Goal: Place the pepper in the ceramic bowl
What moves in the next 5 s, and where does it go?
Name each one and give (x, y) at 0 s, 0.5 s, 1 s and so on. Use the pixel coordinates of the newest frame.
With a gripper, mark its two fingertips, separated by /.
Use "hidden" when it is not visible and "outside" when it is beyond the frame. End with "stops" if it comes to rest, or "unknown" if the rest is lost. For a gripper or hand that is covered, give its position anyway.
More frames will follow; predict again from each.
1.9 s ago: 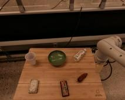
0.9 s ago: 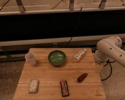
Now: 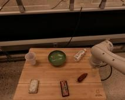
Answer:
dark red pepper: (82, 78) (82, 78) (82, 78) (82, 78) (82, 78) (82, 78) (82, 78) (82, 78) (82, 78) (81, 73) (80, 69)
robot's right gripper: (93, 75)/(88, 62) (91, 78)/(84, 64) (89, 80)/(81, 68) (88, 82)/(80, 70) (88, 84)/(79, 72) (87, 85)/(78, 73) (86, 85)/(77, 74) (85, 85)/(76, 74) (82, 83)/(78, 77) (79, 77)/(79, 76) (78, 72)/(77, 72)

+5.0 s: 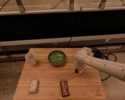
dark red pepper: (80, 69) (78, 64) (73, 61) (68, 58) (66, 57) (65, 56) (64, 56) (63, 55) (63, 55) (62, 55) (61, 56)
robot's right gripper: (78, 72)/(77, 72) (76, 68)/(75, 67) (71, 64)/(71, 64) (66, 61)/(65, 61) (64, 60)/(63, 59) (62, 59)/(62, 59) (62, 59)/(61, 58) (61, 58)/(61, 58) (61, 58)/(60, 58) (62, 59)/(59, 57) (63, 59)/(58, 56)

